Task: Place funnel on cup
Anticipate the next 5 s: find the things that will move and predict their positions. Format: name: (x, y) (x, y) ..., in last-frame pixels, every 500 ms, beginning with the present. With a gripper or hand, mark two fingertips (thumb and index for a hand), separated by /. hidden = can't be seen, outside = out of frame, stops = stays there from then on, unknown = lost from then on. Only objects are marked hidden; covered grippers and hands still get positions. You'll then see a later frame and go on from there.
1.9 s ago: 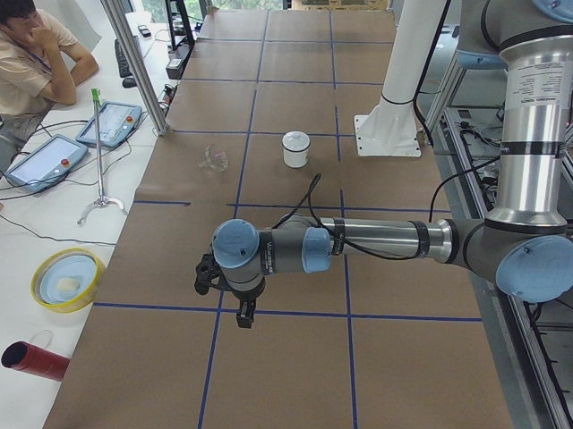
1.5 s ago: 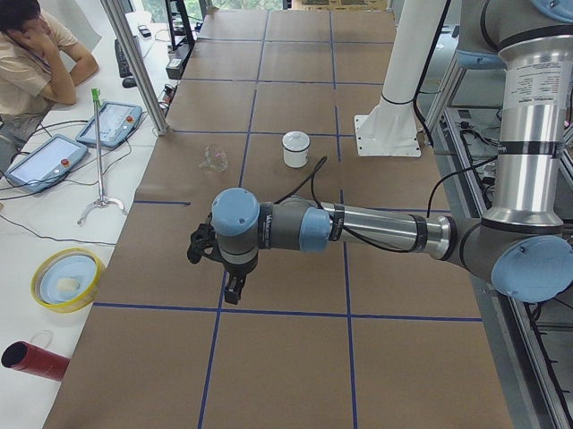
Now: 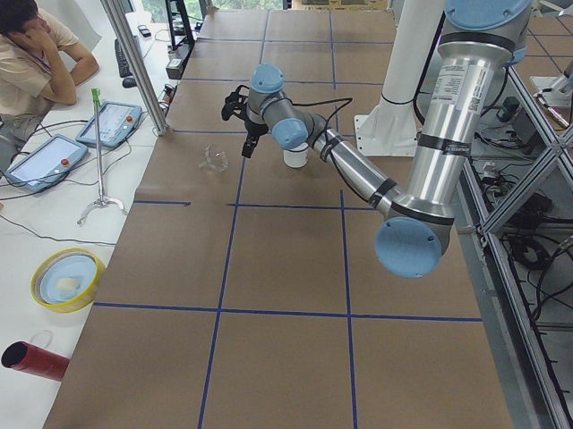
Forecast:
human hand (person's right) on the left: (20, 41)/(18, 31) (20, 41)/(16, 32) (21, 41)/(15, 32) (21, 40)/(13, 32) (20, 39)/(15, 29) (20, 38)/(16, 28) (23, 39)/(22, 29) (32, 39)/(32, 31) (39, 39)/(41, 32) outside outside
human hand (person's left) on the right: (39, 23)/(29, 26) (39, 24)/(29, 27) (39, 24)/(29, 28) (39, 24)/(29, 28) (38, 22)/(28, 26) (37, 21)/(28, 24) (39, 24)/(31, 27) (41, 28)/(35, 32) (44, 34)/(41, 38) (52, 51)/(50, 57) (59, 67)/(58, 76)
robot's left gripper: (248, 156)/(258, 136) (277, 131)/(278, 113) (285, 131)/(283, 116) (290, 139)/(289, 124) (293, 139)/(292, 127) (296, 140)/(294, 128) (297, 140)/(295, 128) (297, 141)/(295, 131) (297, 142)/(296, 133) (297, 140)/(296, 134) (292, 130)/(291, 124)

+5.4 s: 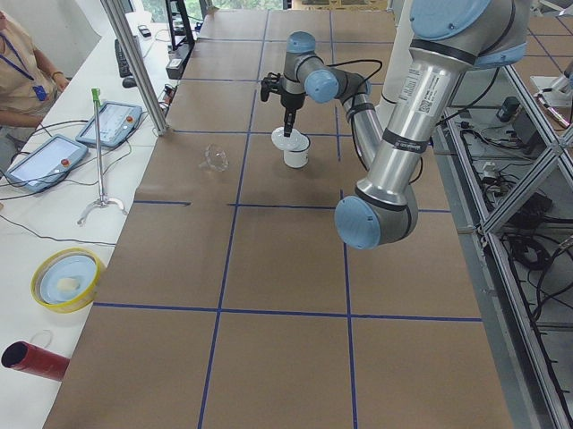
white round lid: (286, 139) (283, 172) (284, 188) (288, 190) stops
human hand (person's left) on the right: (65, 80)/(65, 90) (59, 75)/(57, 84) (55, 72)/(53, 81) stops
robot's left gripper: (287, 137)/(288, 131) (285, 174)/(286, 167) (285, 191)/(286, 184) (290, 191)/(292, 184) (291, 191)/(293, 185) (289, 189)/(292, 178) (271, 160)/(270, 141) (250, 138)/(239, 117) (232, 136)/(217, 119) (229, 149)/(214, 134) (220, 153)/(207, 142)

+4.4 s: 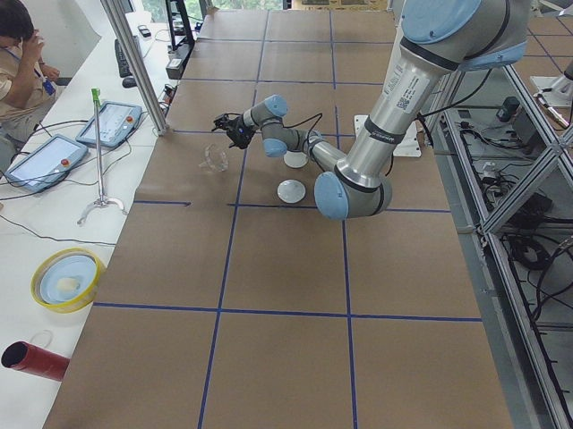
clear funnel: (215, 158) (215, 158) (215, 158) (216, 151) (219, 141) (223, 130) (253, 102) (279, 113) (294, 125) (294, 130) (294, 135)
human hand (person's right) on the left: (25, 41)/(34, 31) (27, 43)/(37, 34) (30, 46)/(40, 37) (35, 54)/(45, 50) (43, 66)/(51, 67) (50, 79)/(57, 86) (44, 114)/(48, 120) stops
robot's left gripper: (229, 147)/(214, 131) (223, 152)/(209, 140) (214, 156)/(201, 146) (210, 156)/(202, 149) (206, 151)/(205, 150) (214, 121)/(213, 120) (244, 89)/(243, 88) (276, 102)/(276, 101) (291, 119)/(290, 118) (294, 123)/(294, 123) (291, 126)/(291, 125)

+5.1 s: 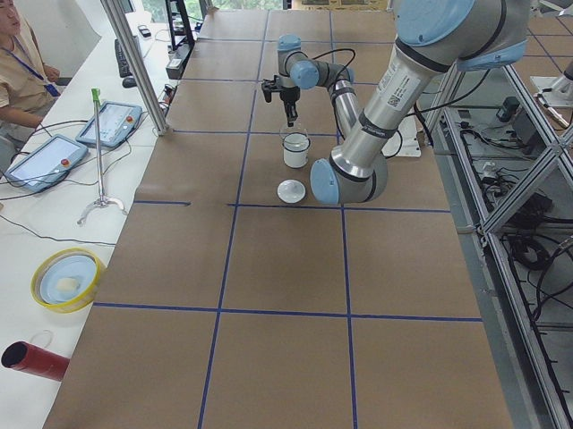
human hand (person's right) on the left: (42, 118)/(47, 124) (42, 118)/(47, 124) (42, 118)/(47, 124) (42, 118)/(47, 124) (42, 118)/(47, 124) (42, 118)/(47, 124) (42, 118)/(47, 124) (42, 118)/(47, 124) (41, 113)/(45, 119) (32, 79)/(36, 77) (23, 47)/(28, 39)
robot's left gripper: (291, 127)/(291, 126) (290, 132)/(290, 131) (291, 135)/(289, 129) (287, 133)/(287, 118) (248, 157)/(257, 139) (218, 237)/(234, 214) (261, 324)/(273, 293) (268, 326)/(278, 294) (263, 330)/(274, 299) (265, 330)/(272, 298) (263, 327)/(270, 295)

